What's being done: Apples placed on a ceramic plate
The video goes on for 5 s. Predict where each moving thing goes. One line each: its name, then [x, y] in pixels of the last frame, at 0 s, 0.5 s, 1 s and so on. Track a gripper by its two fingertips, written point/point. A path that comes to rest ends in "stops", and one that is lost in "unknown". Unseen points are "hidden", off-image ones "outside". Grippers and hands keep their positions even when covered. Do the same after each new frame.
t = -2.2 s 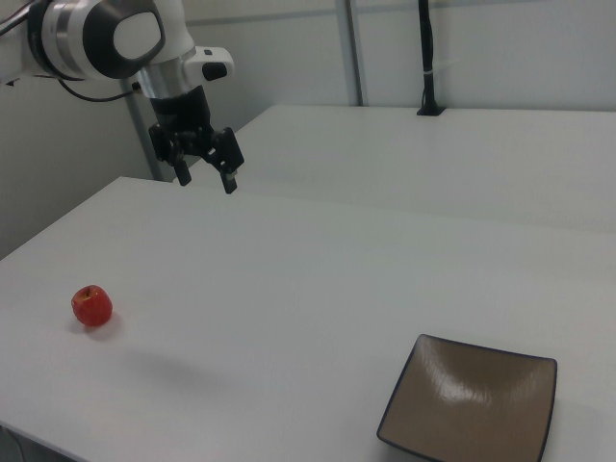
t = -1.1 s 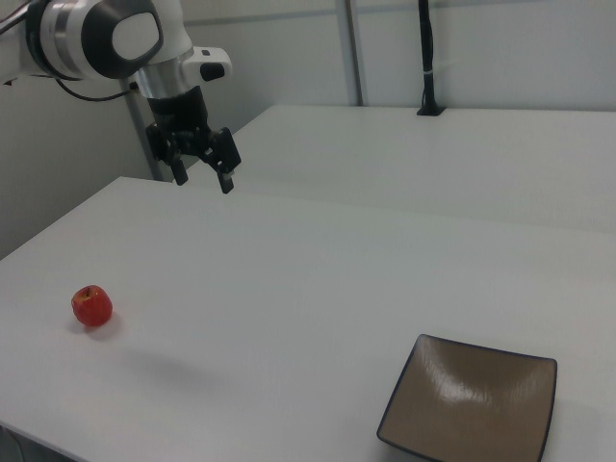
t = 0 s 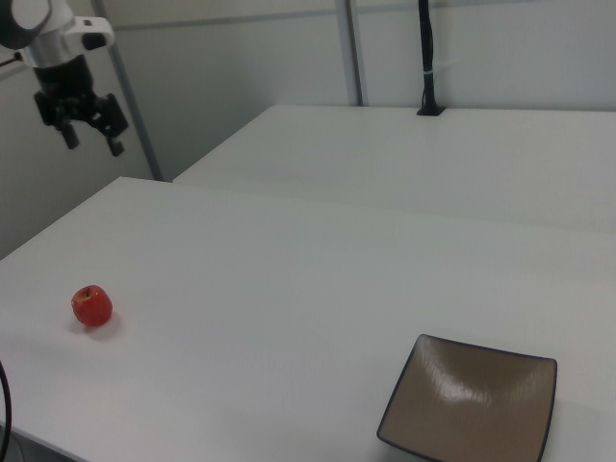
red apple: [92, 306] [92, 306] [92, 306] [92, 306] [92, 306] [92, 306] [91, 307] [91, 307] [88, 274] [86, 236] [89, 202]
gripper: [118, 154]/[77, 147] [60, 178]/[18, 173] [53, 210]/[14, 205] [69, 244]/[34, 242] [82, 268]/[48, 268] [92, 282]/[58, 283] [101, 293]/[68, 296] [107, 308]/[74, 311] [105, 311]/[79, 313] [100, 273]/[74, 272] [99, 211]/[72, 206]

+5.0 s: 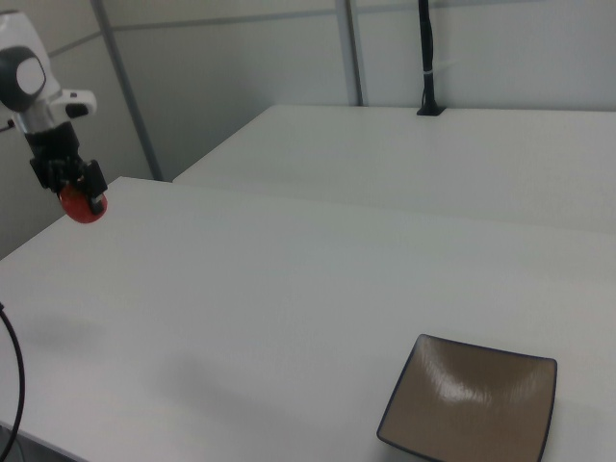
red apple: [84, 201] [162, 209] [240, 218] [317, 237] [389, 302] [453, 361] [457, 376] [461, 392] stops
gripper: [99, 215]/[72, 209] [131, 188]/[98, 183] [233, 195]/[192, 190] [351, 254]/[306, 248] [440, 327]/[391, 327] [481, 372]/[432, 373] [490, 396]/[438, 399] [496, 387]/[434, 391] [446, 279]/[386, 281] [325, 183]/[273, 173] [234, 162]/[191, 150]

